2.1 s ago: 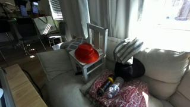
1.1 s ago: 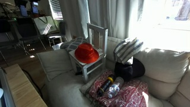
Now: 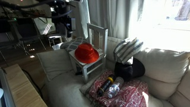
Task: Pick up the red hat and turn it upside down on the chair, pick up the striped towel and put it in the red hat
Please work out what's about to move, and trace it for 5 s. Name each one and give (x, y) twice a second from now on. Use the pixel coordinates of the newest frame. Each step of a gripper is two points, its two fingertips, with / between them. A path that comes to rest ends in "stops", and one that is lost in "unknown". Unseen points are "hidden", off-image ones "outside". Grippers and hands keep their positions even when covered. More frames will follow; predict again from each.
gripper: (69, 37)/(58, 32) (80, 45)/(71, 37) (84, 49)/(77, 41) (88, 54)/(83, 45) (92, 63)/(88, 53) (93, 64)/(91, 54) (94, 65)/(94, 55) (93, 64)/(93, 54) (91, 65)/(92, 55) (91, 65)/(92, 58) (92, 63)/(92, 61)

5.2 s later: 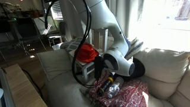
red hat: (87, 53) (85, 48) (82, 44) (83, 42) (83, 41) (85, 40) (88, 42) (91, 48) (89, 47) (87, 47) (86, 47)
gripper: (92, 62)/(92, 61) (93, 54)/(93, 54) (90, 44)/(90, 43) (88, 36)/(87, 36) (87, 35)/(87, 35) (85, 28)/(84, 28) (82, 31)/(82, 31) (82, 38)/(82, 38) (73, 41)/(73, 41) (73, 41)/(72, 41) (77, 41)/(70, 41)

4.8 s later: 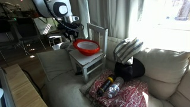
gripper: (76, 42)/(71, 42) (79, 37)/(70, 38) (92, 30)/(81, 31) (95, 29)/(84, 31) (112, 31)/(100, 33) (125, 38)/(113, 39) (130, 42)/(119, 42) (130, 46)/(119, 44) (132, 49)/(122, 47) (132, 51)/(125, 49) (131, 51)/(129, 51)

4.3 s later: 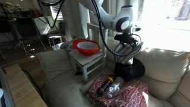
striped towel: (127, 51) (128, 51) (128, 51) (130, 47) (132, 39) (125, 36) (116, 33) (107, 30) (98, 30) (91, 36) (85, 41)
gripper: (133, 50)/(124, 48) (132, 51)/(128, 50) (130, 50)/(129, 50) (132, 42)/(132, 41) (135, 30)/(134, 30) (127, 28)/(126, 28) (118, 27)/(117, 27) (115, 24)/(114, 24) (96, 15)/(95, 15) (83, 19)/(83, 19) (85, 30)/(84, 30)

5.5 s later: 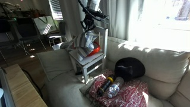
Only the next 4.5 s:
striped towel: (85, 45) (85, 46) (86, 47) (85, 48) (84, 49) stops
gripper: (86, 35)/(86, 35) (87, 36)/(86, 36) (88, 40)/(87, 40) (87, 43)/(86, 43) (84, 45)/(84, 45) (83, 47)/(82, 46) (88, 40)/(81, 39) (94, 29)/(84, 27) (107, 5)/(94, 3) outside

